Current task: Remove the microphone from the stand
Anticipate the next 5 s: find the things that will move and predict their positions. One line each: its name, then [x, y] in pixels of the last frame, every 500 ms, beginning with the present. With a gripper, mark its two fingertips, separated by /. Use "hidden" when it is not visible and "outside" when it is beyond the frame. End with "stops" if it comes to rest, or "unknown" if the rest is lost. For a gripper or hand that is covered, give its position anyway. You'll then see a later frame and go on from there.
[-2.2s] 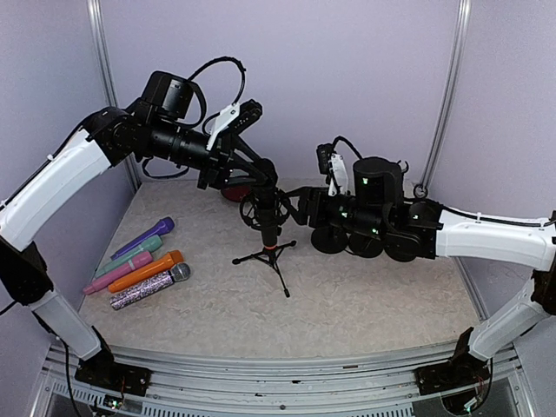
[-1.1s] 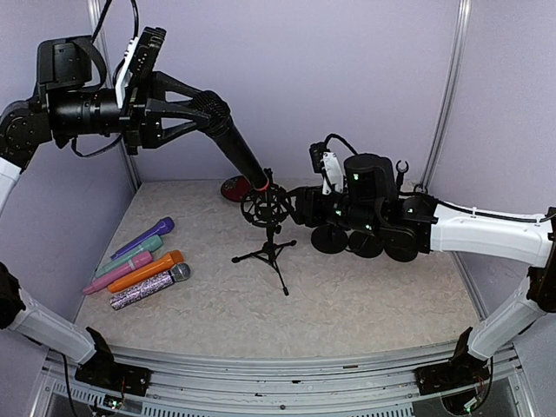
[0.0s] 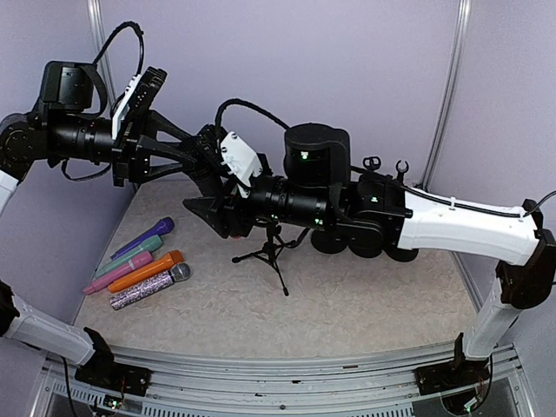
black microphone with orange end: [217, 182] [213, 198] [240, 150] [211, 162] [191, 170] [189, 170] [177, 211] [166, 269] [160, 290] stops
robot's left gripper: [196, 145]/[193, 161] [192, 127]/[186, 172] [179, 164]/[174, 200] [193, 172]/[189, 191] [192, 176]/[188, 202] [191, 185]/[190, 197] [168, 215]/[171, 225] [160, 283]/[163, 293] [152, 289]/[156, 299] [154, 270]/[164, 293] [160, 224]/[170, 254]
robot's right gripper: [185, 203]/[209, 169] [192, 205]/[202, 191] [219, 145]/[233, 137] [177, 162]/[189, 155] [172, 162]/[183, 155] [167, 164]/[182, 153] [216, 157]/[250, 139] [281, 153]/[314, 144] [305, 195]/[329, 191] [307, 219]/[322, 218] [279, 233]/[290, 235]

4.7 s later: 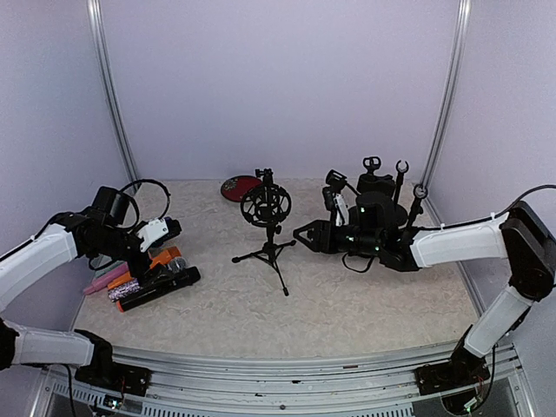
black tripod stand with shock mount: [266, 228] [266, 228] [260, 228] [254, 228] [256, 227] stops
robot's left gripper: [161, 245]/[173, 276] [163, 233]/[171, 261] [161, 234]/[170, 262] [160, 233]/[168, 261] stops
robot's right gripper: [293, 234]/[306, 235] [274, 230]/[284, 232] [270, 232]/[274, 232] [261, 235]/[265, 235] [264, 235]/[269, 233] [267, 237]/[279, 230] [279, 234]/[290, 233] [270, 234]/[275, 236] stops

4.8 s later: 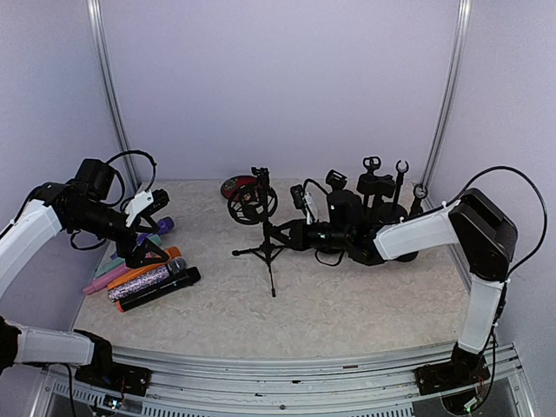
black tripod stand with shock mount: [260, 226] [261, 226] [261, 227] [261, 228] [261, 228] [261, 228] [261, 234] [261, 239] [261, 245] [259, 239] [256, 231]
robot's right gripper: [271, 234]/[274, 233] [271, 236]/[275, 233] [274, 221]/[291, 214] [273, 234]/[280, 235] [271, 230]/[275, 231] [272, 230]/[276, 230] [274, 233]/[283, 227] [285, 220]/[297, 217] [278, 236]/[289, 236] [266, 273]/[278, 269] [266, 271]/[271, 270]

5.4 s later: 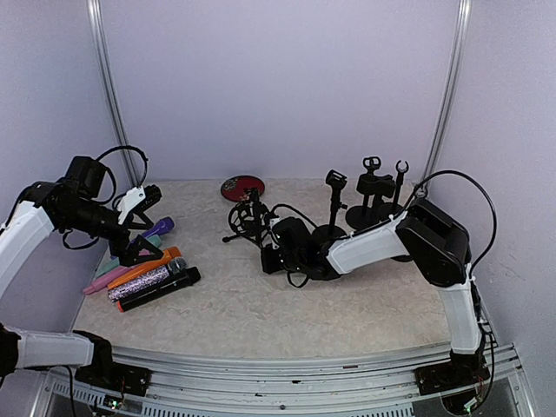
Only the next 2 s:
robot's left gripper: [152, 226]/[161, 255] [144, 225]/[161, 248] [140, 230]/[165, 244] [133, 226]/[162, 233] [125, 221]/[154, 223]
robot's right gripper: [265, 253]/[265, 253] [271, 244]/[302, 235] [365, 225]/[400, 225] [431, 225]/[464, 233] [420, 228]/[451, 229]

